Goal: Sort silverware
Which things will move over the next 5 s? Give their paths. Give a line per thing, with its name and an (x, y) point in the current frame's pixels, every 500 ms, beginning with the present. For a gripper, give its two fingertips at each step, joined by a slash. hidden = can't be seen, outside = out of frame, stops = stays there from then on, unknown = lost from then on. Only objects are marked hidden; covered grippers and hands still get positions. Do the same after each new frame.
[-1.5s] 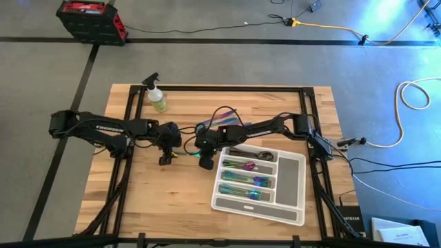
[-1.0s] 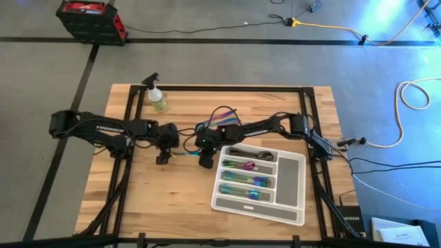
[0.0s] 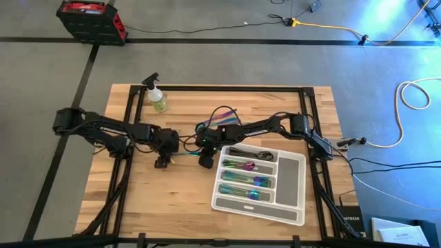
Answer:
robot's right gripper: (201, 156)/(201, 156) (201, 157)/(201, 157) (201, 159)/(201, 159) (201, 159)/(201, 159) (201, 159)/(201, 159) (201, 162)/(201, 162) (192, 156)/(192, 155) (198, 142)/(198, 142) (205, 111)/(205, 111) (200, 112)/(200, 112) (212, 110)/(212, 110)

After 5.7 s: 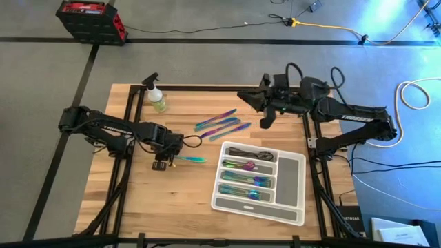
iridescent teal knife: (184, 158) (186, 157) (184, 157) (183, 154) (189, 146) (212, 146) (232, 165) (249, 194) (251, 208) (251, 206) (247, 208)
robot's left gripper: (167, 155)/(167, 157) (168, 153)/(167, 156) (166, 154)/(166, 156) (165, 154)/(165, 156) (169, 150)/(170, 152) (185, 145)/(185, 147) (218, 167)/(218, 169) (227, 189)/(227, 192) (231, 202)/(230, 204) (231, 200)/(231, 203) (226, 200)/(226, 205)
robot's right gripper: (237, 94)/(237, 94) (244, 89)/(244, 89) (240, 101)/(240, 101) (240, 102)/(240, 102) (254, 95)/(254, 95) (282, 86)/(282, 86) (298, 91)/(298, 91) (294, 97)/(294, 97) (291, 102)/(291, 102) stops

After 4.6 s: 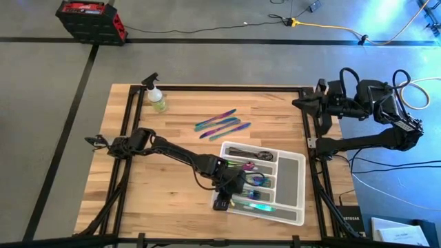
robot's left gripper: (231, 199)/(230, 201) (227, 199)/(227, 204) (240, 149)/(241, 155) (223, 118)/(224, 123) (212, 107)/(213, 110) (205, 120)/(206, 122) (206, 122)/(207, 125) (205, 122)/(205, 125) (201, 114)/(202, 117) (201, 120)/(202, 123) (197, 122)/(197, 125)
robot's right gripper: (291, 103)/(291, 103) (291, 104)/(291, 104) (288, 105)/(288, 105) (262, 105)/(262, 105) (238, 103)/(238, 103) (232, 118)/(232, 118) (229, 121)/(229, 121) stops

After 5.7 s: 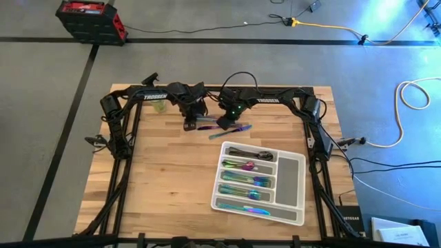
robot's right gripper: (227, 124)/(227, 124) (228, 126)/(228, 126) (228, 127)/(228, 127) (229, 127)/(229, 127) (228, 127)/(228, 127) (228, 127)/(228, 127) (228, 128)/(228, 128) (228, 128)/(228, 128) (228, 128)/(228, 128) (228, 123)/(228, 123) (233, 117)/(233, 117)

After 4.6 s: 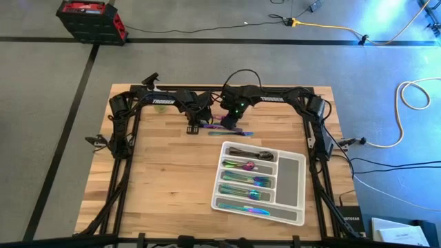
iridescent blue knife: (212, 123) (210, 123) (214, 124) (218, 126) stops
robot's left gripper: (197, 120)/(197, 122) (193, 119)/(193, 121) (199, 114)/(199, 116) (205, 125)/(205, 128) (207, 123)/(208, 125) (205, 118)/(205, 120) (206, 125)/(206, 128) (208, 125)/(207, 128) (207, 126)/(207, 129) (212, 119)/(211, 125) (212, 125)/(210, 131)
robot's right gripper: (229, 123)/(229, 123) (235, 112)/(235, 112) (242, 85)/(242, 85) (257, 83)/(257, 83) (249, 97)/(249, 97) (229, 114)/(229, 114) (229, 119)/(229, 119) stops

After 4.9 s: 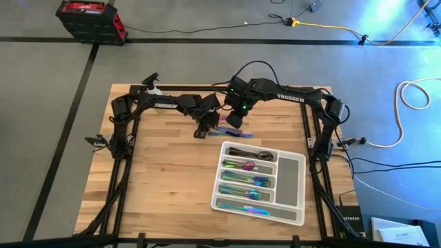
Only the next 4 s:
iridescent blue knife: (220, 128) (218, 129) (216, 129) stops
robot's left gripper: (212, 124)/(210, 130) (210, 125)/(209, 131) (204, 131)/(204, 133) (203, 130)/(202, 133) (203, 131)/(202, 132) (203, 130)/(203, 131) (202, 129)/(202, 130) (200, 131)/(200, 135) (203, 130)/(203, 134)
robot's right gripper: (230, 122)/(230, 122) (230, 123)/(230, 123) (230, 123)/(230, 123) (230, 123)/(230, 123) (230, 123)/(230, 123) (235, 115)/(235, 115) (249, 94)/(249, 94) (238, 118)/(238, 118) (236, 134)/(236, 134)

